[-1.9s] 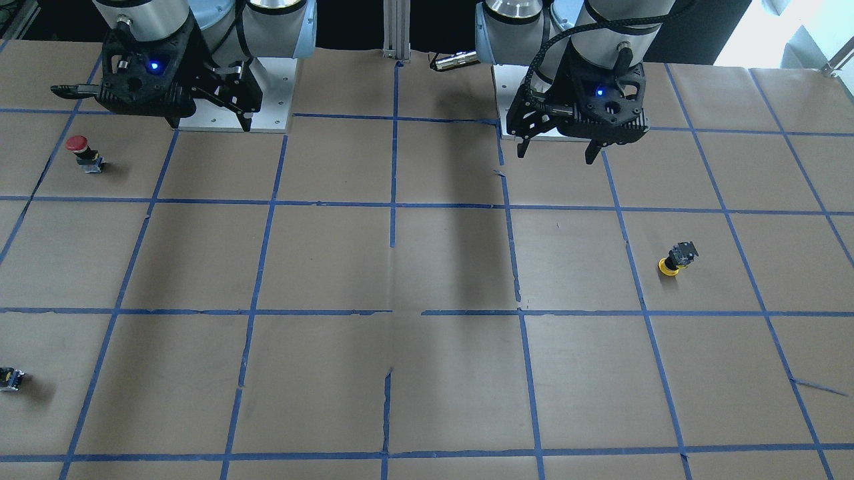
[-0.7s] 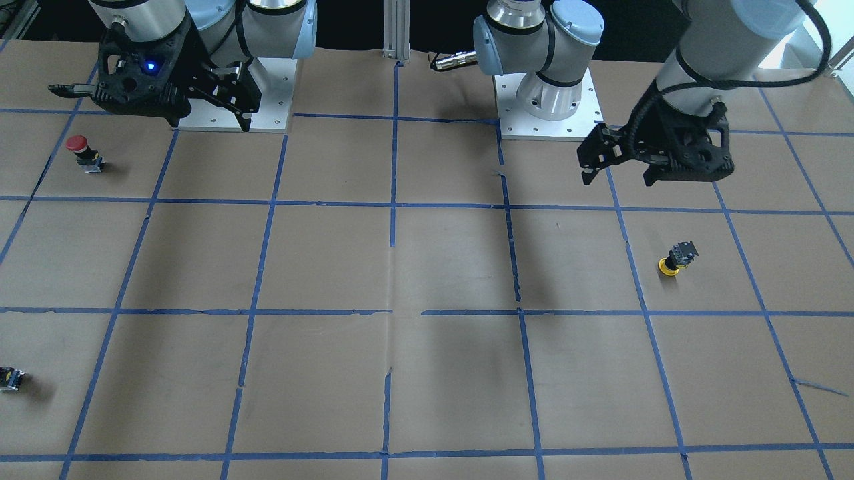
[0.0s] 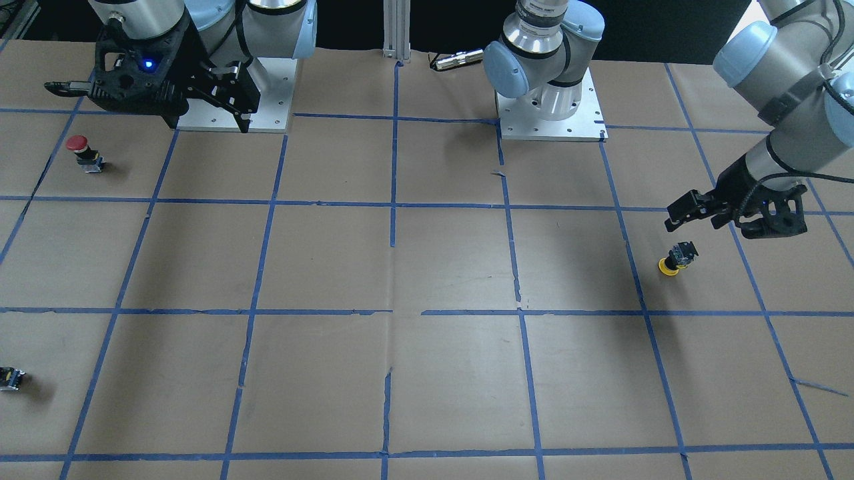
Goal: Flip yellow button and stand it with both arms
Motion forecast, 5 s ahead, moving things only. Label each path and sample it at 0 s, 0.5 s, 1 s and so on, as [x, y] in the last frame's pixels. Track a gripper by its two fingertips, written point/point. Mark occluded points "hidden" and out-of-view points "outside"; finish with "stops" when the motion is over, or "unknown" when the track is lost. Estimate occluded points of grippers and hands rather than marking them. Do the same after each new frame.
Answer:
yellow push button: [678, 259] [678, 259] [678, 259] [678, 259] [607, 260] [517, 262] [447, 227] [381, 181] [325, 140] [324, 135] [323, 129]
robot's left gripper: [709, 223]/[666, 226] [716, 236]/[676, 239] [700, 244]/[662, 247] [690, 249]/[669, 251] [662, 260]/[648, 259] [540, 259]/[530, 250] [426, 218]/[420, 202] [363, 169]/[359, 149] [342, 144]/[339, 121] [339, 134]/[337, 111] [338, 133]/[337, 109]
robot's right gripper: [244, 128]/[180, 124] [243, 129]/[178, 125] [240, 127]/[175, 123] [245, 127]/[180, 125] [245, 129]/[181, 124] [242, 132]/[184, 115] [274, 138]/[236, 110] [296, 136]/[272, 106] [296, 142]/[282, 107] [308, 139]/[295, 102] [308, 137]/[297, 105]

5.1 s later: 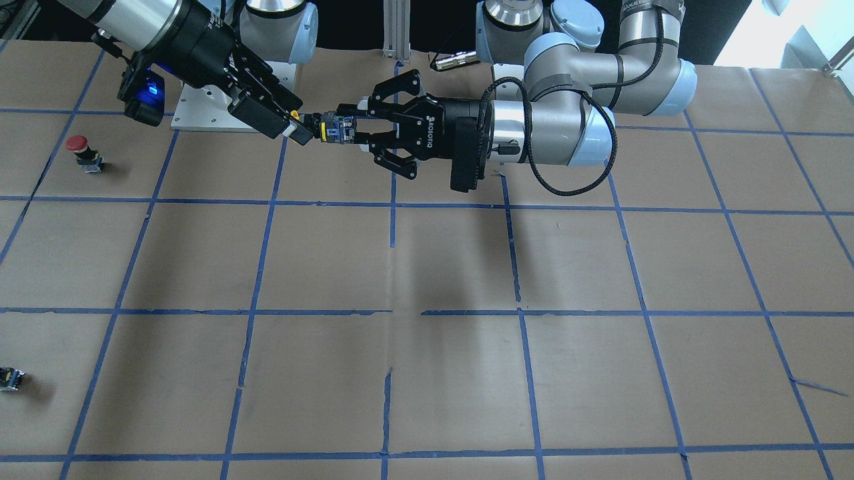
yellow push button: [323, 128] [318, 127] [313, 126] [300, 127] [207, 149] [131, 172] [84, 200] [63, 216] [60, 226] [56, 236] [52, 238]
robot's left gripper: [338, 132]/[337, 109] [336, 129]/[335, 106] [336, 132]/[334, 103] [351, 149]/[341, 84] [407, 179]/[367, 127] [549, 160]/[490, 142] [606, 156]/[545, 148] [607, 153]/[545, 145] [608, 150]/[546, 142] [607, 151]/[545, 143] [612, 171]/[550, 168]
robot's right gripper: [309, 137]/[298, 107] [310, 131]/[304, 115] [309, 129]/[303, 114] [286, 134]/[280, 119] [194, 155]/[179, 145] [118, 182]/[95, 173] [76, 212]/[51, 203] [53, 226]/[31, 215] [34, 236]/[15, 221] [51, 239]/[38, 222] [56, 241]/[45, 223]

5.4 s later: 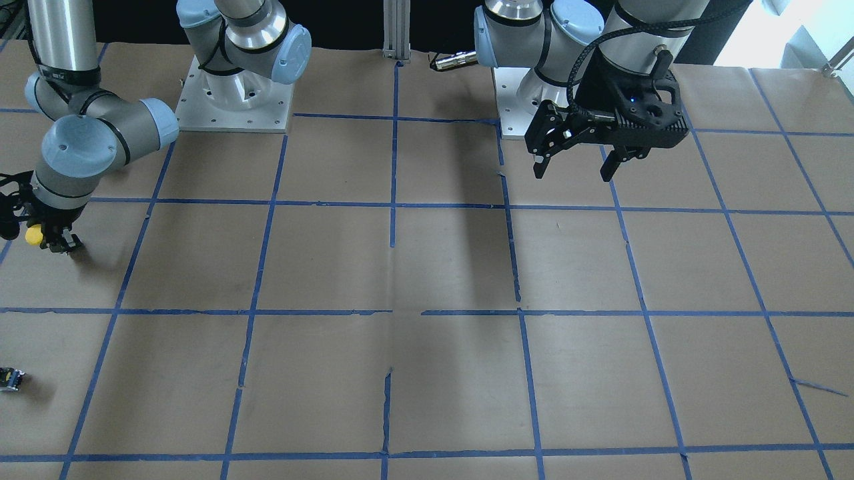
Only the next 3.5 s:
robot's right gripper: [48, 244]/[36, 226] [47, 250]/[36, 233] [56, 260]/[31, 229] [63, 250]/[27, 213] [94, 227]/[53, 196] [112, 182]/[66, 158] [189, 153]/[130, 142] [232, 108]/[168, 104]

